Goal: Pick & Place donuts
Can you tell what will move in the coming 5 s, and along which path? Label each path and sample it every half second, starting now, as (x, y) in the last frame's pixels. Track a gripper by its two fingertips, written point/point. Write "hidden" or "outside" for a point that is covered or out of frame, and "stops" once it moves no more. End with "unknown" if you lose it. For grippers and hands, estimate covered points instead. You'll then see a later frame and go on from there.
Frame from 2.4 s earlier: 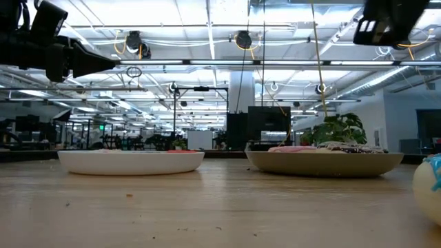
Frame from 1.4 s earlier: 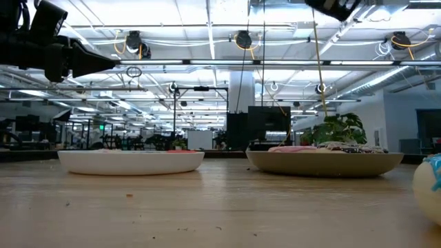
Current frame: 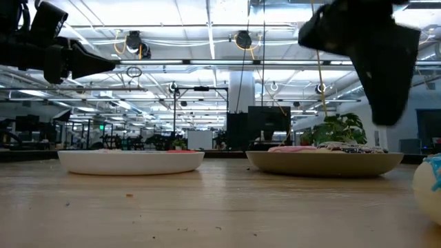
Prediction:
blue frosted donut: (440, 191) (440, 191) (440, 189) (440, 179) hidden hidden (278, 49) (284, 111) (289, 123) (294, 135) (302, 140)
robot's right gripper: (399, 81)/(347, 100) (433, 138)/(369, 146) outside/(382, 190) (422, 167)/(392, 170) outside outside (268, 46)/(268, 47) (273, 109)/(273, 109) (279, 138)/(279, 139) (280, 139)/(280, 140) (283, 138)/(284, 142)

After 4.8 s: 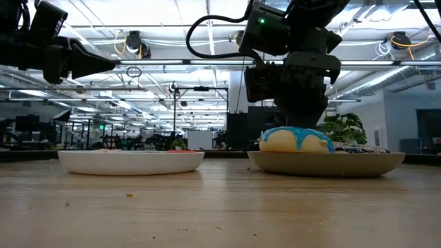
blue frosted donut: (297, 142) (306, 130) (302, 102) (310, 125) (306, 140) (302, 140) stops
robot's left gripper: (118, 64)/(118, 65) (118, 64)/(118, 65) (118, 64)/(118, 65) (118, 64)/(118, 65) (118, 64)/(118, 65) (118, 64)/(118, 65) (118, 64)/(118, 65) (118, 60)/(118, 61) (117, 54)/(118, 54) (116, 39)/(116, 39) (123, 57)/(123, 57)
robot's right gripper: (280, 138)/(280, 140) (290, 121)/(290, 129) (286, 91)/(287, 100) (292, 113)/(292, 122) (293, 113)/(295, 129) (289, 95)/(292, 113) (299, 53)/(302, 74) (324, 14)/(323, 28) (333, 12)/(333, 13) (350, 23)/(350, 23) (349, 39)/(349, 39)

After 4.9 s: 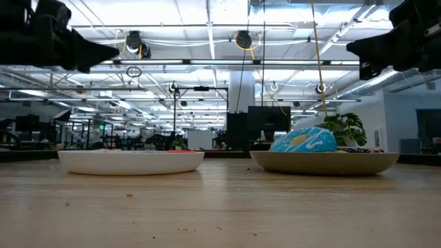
robot's left gripper: (121, 49)/(121, 48) (126, 68)/(126, 68) (116, 51)/(116, 51) (109, 62)/(109, 62) stops
robot's right gripper: (350, 37)/(349, 37) (345, 54)/(345, 54) (353, 45)/(353, 45) (351, 55)/(351, 55) stops

